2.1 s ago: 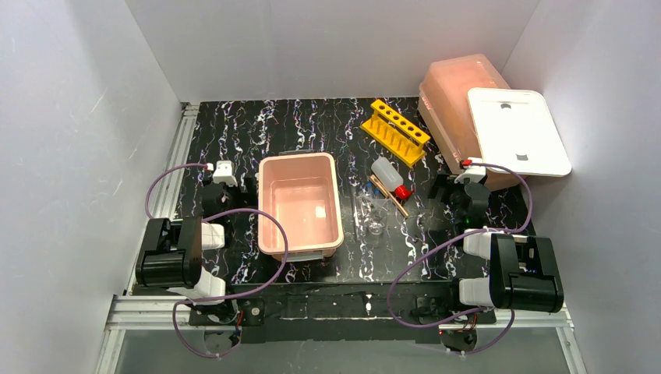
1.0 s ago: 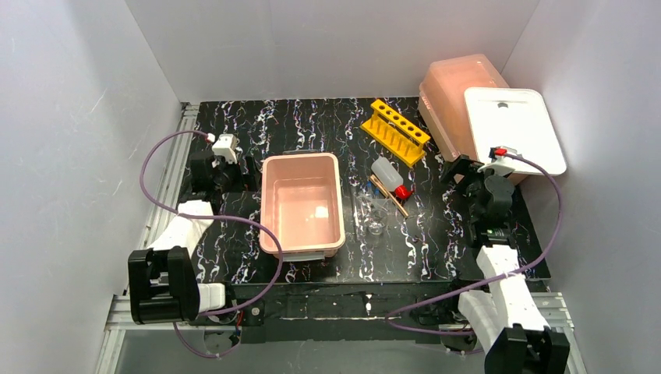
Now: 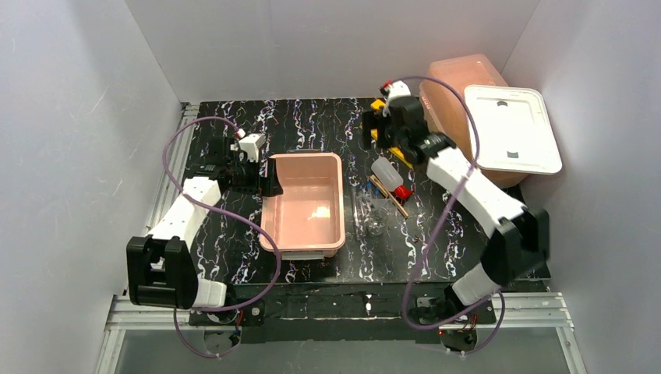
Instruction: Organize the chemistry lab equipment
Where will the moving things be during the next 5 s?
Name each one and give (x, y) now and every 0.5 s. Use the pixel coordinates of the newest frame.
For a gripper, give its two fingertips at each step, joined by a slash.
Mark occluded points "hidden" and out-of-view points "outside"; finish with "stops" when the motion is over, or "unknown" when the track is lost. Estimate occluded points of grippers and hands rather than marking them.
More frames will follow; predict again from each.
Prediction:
open pink bin: (302, 205) (295, 203) (278, 190) (268, 183) stops
yellow test tube rack: (395, 132) (395, 132) (395, 132) (395, 132) (394, 133) (389, 136) (380, 146) (380, 152) stops
robot's left gripper: (260, 187)/(283, 192) (258, 177)/(273, 184) (248, 152)/(262, 159) (221, 128)/(247, 140) (235, 137)/(260, 147) (246, 150)/(270, 160) stops
robot's right gripper: (364, 134)/(393, 130) (383, 117)/(410, 116) (383, 118)/(408, 118) (386, 119)/(409, 121) (382, 119)/(403, 121) (381, 123)/(396, 124) (376, 138)/(386, 137) (371, 150)/(387, 145) (360, 141)/(384, 132) (346, 198)/(363, 193) (342, 201)/(354, 198)

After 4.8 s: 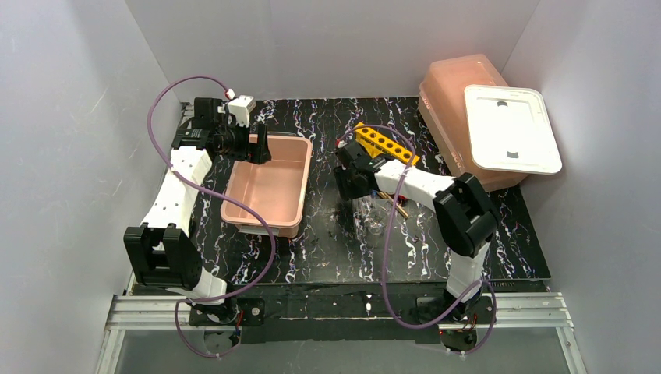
clear glass test tube: (354, 214) (354, 214) (353, 214) (347, 206) hidden hidden hidden (390, 123) (387, 126) stops
robot's left gripper: (246, 150)/(271, 158) (246, 150)/(271, 158) (246, 149)/(271, 157) (248, 140)/(273, 146) (248, 138)/(273, 144) (248, 138)/(273, 144) (251, 136)/(275, 141) stops
robot's right gripper: (343, 198)/(356, 195) (341, 201)/(354, 198) (343, 203)/(349, 201) (335, 181)/(340, 179) (353, 126)/(358, 125) (393, 95)/(399, 96) (395, 99)/(401, 99) (389, 100)/(395, 100) (387, 105)/(393, 104) (386, 112)/(391, 111) (382, 121)/(393, 120)

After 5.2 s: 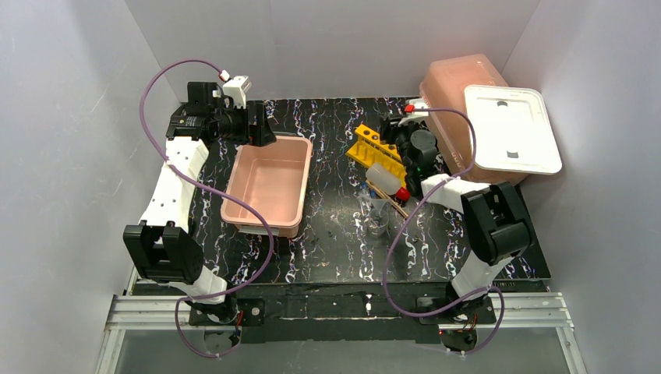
robot's left gripper: (251, 134)/(276, 139) (251, 133)/(275, 138) (253, 138)/(277, 141) (251, 138)/(275, 141) (249, 138)/(273, 141) (249, 138)/(273, 141) (249, 138)/(273, 141) (249, 140)/(273, 143) (251, 144)/(274, 147) stops
robot's right gripper: (382, 115)/(397, 113) (402, 93)/(415, 93) (386, 102)/(402, 102) (375, 105)/(391, 106) (369, 105)/(381, 106) (374, 113)/(383, 114) (380, 110)/(393, 111) (393, 129)/(409, 129) (383, 178)/(401, 177) (384, 179)/(403, 179) (376, 186)/(392, 185)

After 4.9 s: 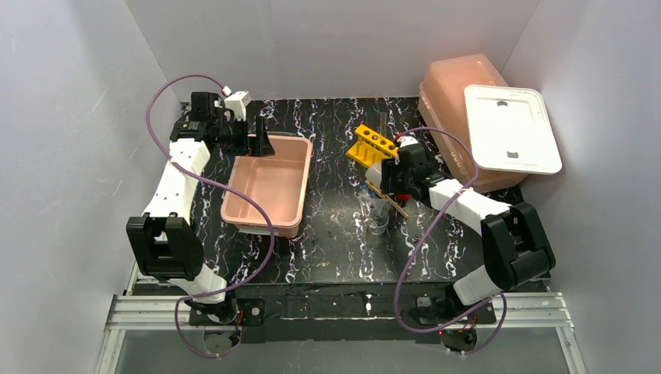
clear glass test tube: (359, 210) (359, 210) (359, 210) (359, 210) (359, 210) (355, 211) (348, 199) (339, 183) (327, 159) (304, 135) (301, 132)
robot's left gripper: (251, 149)/(274, 153) (250, 148)/(274, 151) (250, 147)/(273, 151) (249, 146)/(273, 150) (248, 146)/(272, 150) (247, 146)/(271, 150) (246, 146)/(270, 149) (248, 144)/(272, 147) (266, 137)/(283, 148) (274, 120)/(287, 132) (286, 139)/(295, 162)
robot's right gripper: (381, 185)/(400, 184) (370, 189)/(385, 187) (364, 180)/(378, 178) (348, 200)/(360, 197) (350, 213)/(364, 209) (347, 209)/(359, 205) (349, 206)/(354, 204) (342, 199)/(346, 197) (319, 148)/(322, 147) (299, 140)/(302, 138) (298, 133)/(300, 131)

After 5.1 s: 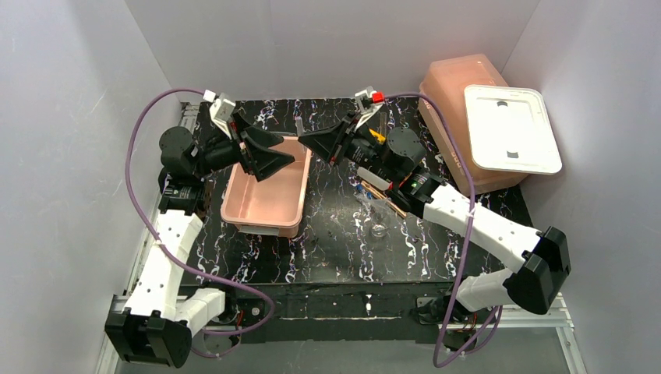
clear glass test tube: (301, 131) (292, 130) (283, 132) stops
robot's left gripper: (283, 138)/(294, 158) (290, 142)/(296, 159) (294, 145)/(297, 155) (295, 149)/(296, 151) stops
robot's right gripper: (301, 135)/(303, 133) (291, 134)/(293, 133) (284, 138)/(286, 136) (283, 137)/(285, 135) (282, 136)/(288, 128) (280, 128)/(285, 119) (278, 135)/(285, 124) (288, 139)/(294, 125) (283, 148)/(287, 136) (277, 142)/(280, 132) (278, 138)/(280, 131)

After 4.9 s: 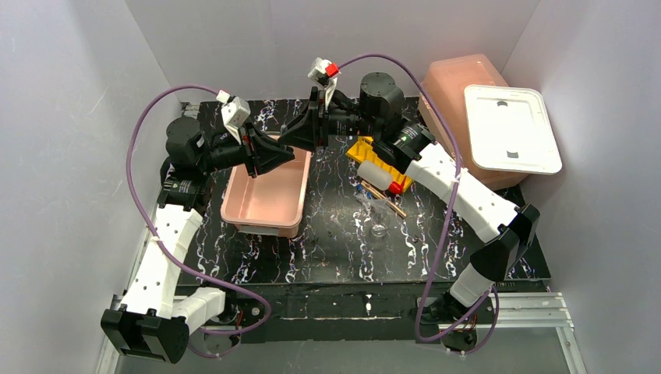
robot's left gripper: (293, 152)/(294, 155) (293, 152)/(294, 154) (293, 151)/(294, 154) (285, 140)/(298, 164) (279, 154)/(296, 172) stops
robot's right gripper: (277, 139)/(280, 131) (277, 138)/(281, 126) (278, 134)/(279, 130) (299, 134)/(301, 131) (356, 140)/(360, 138) (366, 131)/(370, 130) (365, 132)/(369, 131) (367, 129)/(370, 128) (365, 133)/(369, 132) stops

